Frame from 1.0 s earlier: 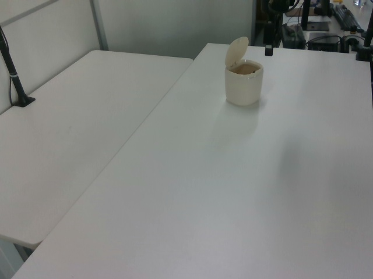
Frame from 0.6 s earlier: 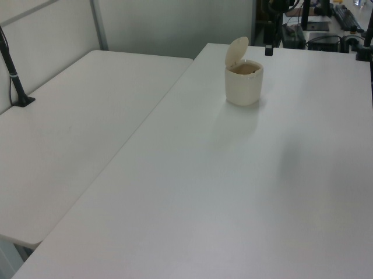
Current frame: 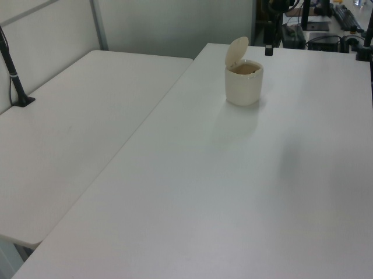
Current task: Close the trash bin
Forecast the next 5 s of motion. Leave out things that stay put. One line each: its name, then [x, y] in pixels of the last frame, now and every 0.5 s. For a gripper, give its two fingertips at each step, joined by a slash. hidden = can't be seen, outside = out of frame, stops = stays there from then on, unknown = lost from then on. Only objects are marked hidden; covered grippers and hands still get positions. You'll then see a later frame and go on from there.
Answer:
cream trash bin lid: [237, 52] [237, 52] [237, 52] [237, 52] [237, 52] [237, 52] [237, 52] [241, 55] [244, 67] stops
gripper: [275, 43]/[269, 55] [274, 45]/[270, 56] [272, 52]/[271, 54] [269, 52]/[268, 52] [253, 29]/[253, 29] [237, 23]/[237, 23] [235, 34]/[235, 34] [244, 46]/[244, 46] [249, 67]/[249, 67] [251, 67]/[251, 68] [252, 63]/[251, 63]

